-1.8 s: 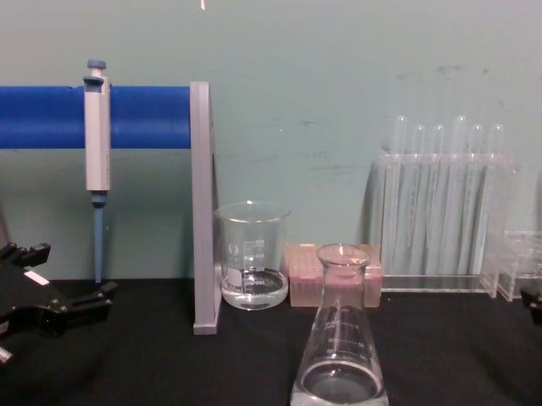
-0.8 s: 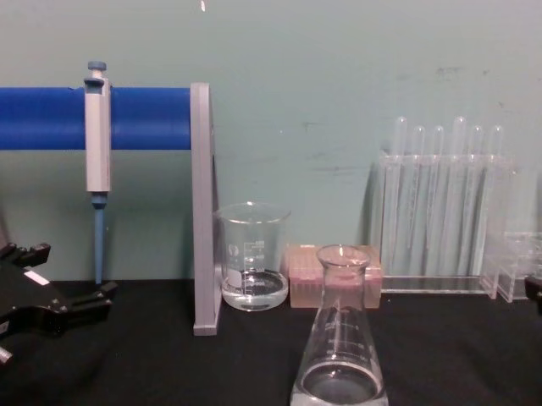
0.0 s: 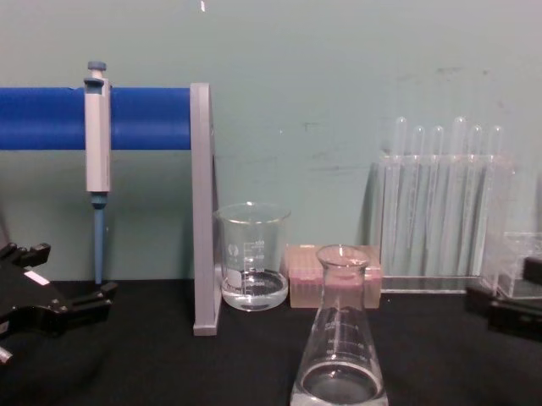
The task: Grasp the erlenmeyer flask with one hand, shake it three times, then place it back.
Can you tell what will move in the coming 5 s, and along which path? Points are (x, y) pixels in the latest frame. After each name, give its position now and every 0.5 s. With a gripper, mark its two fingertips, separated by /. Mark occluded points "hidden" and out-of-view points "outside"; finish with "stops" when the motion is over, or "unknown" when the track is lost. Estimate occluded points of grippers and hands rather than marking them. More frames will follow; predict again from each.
robot's right gripper: (472, 292)/(529, 264) (408, 304)/(459, 273) (377, 300)/(423, 269) (355, 294)/(397, 266) (329, 289)/(370, 260) (313, 289)/(357, 260) (310, 287)/(355, 258) (309, 288)/(355, 259) (310, 287)/(355, 259) (319, 280)/(345, 264) (322, 278)/(343, 266)

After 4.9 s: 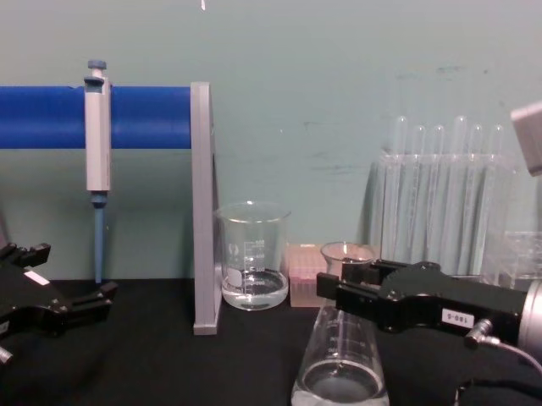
glass erlenmeyer flask: (342, 347) (342, 347) (348, 324) (382, 284) (420, 260) (415, 262) (364, 281) (324, 296) (300, 308) (341, 282) (432, 255)
robot's right gripper: (322, 278)/(343, 266) (322, 278)/(343, 266) (333, 250)/(354, 239) (364, 209)/(388, 201) (418, 184)/(446, 178) (420, 187)/(449, 181) (362, 206)/(388, 197) (292, 221)/(316, 207) (273, 230)/(296, 214) (319, 205)/(344, 194) (422, 180)/(452, 173)

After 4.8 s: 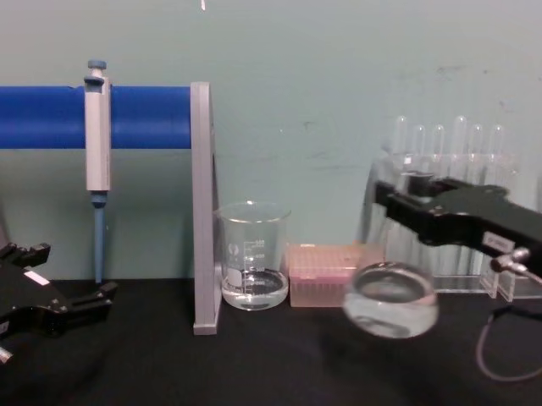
glass erlenmeyer flask: (396, 256) (485, 252) (463, 256) (395, 267) (338, 284) (319, 291) (347, 278) (436, 259) (457, 258) (416, 266) (375, 275)
robot's right gripper: (383, 186)/(412, 178) (479, 181)/(512, 178) (465, 185)/(497, 182) (382, 192)/(410, 185) (322, 206)/(349, 195) (296, 213)/(322, 201) (318, 204)/(344, 194) (427, 184)/(455, 177) (493, 183)/(524, 177) (450, 186)/(479, 179) (363, 200)/(390, 191)

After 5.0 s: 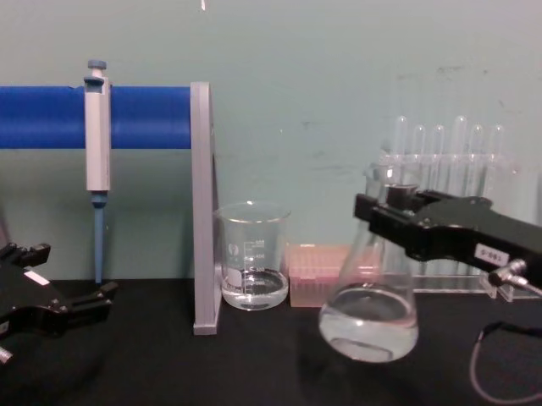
glass erlenmeyer flask: (375, 275) (344, 289) (342, 295) (340, 302) (338, 319) (337, 339) (334, 351) stops
robot's right gripper: (363, 200)/(390, 191) (328, 211)/(355, 200) (325, 214)/(351, 203) (323, 221)/(349, 210) (319, 248)/(344, 236) (316, 274)/(340, 261) (313, 282)/(337, 268) (312, 283)/(335, 270) (312, 287)/(335, 274) (311, 288)/(335, 275) (311, 294)/(337, 279)

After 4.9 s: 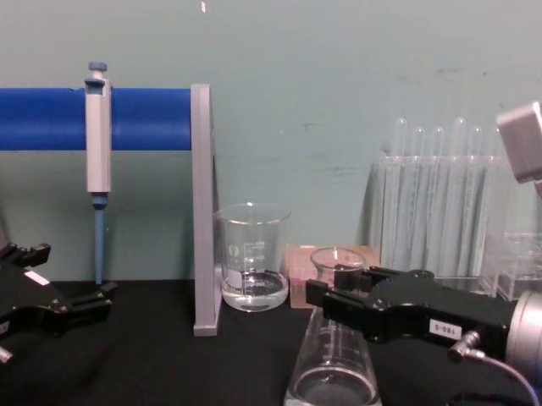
robot's right gripper: (312, 288)/(335, 275) (301, 299)/(346, 273) (299, 298)/(350, 269) (299, 298)/(350, 269) (311, 310)/(360, 276) (367, 316)/(414, 282) (422, 263)/(477, 242) (432, 243)/(497, 230) (438, 270)/(504, 262) (439, 293)/(505, 283) (436, 299)/(501, 290)

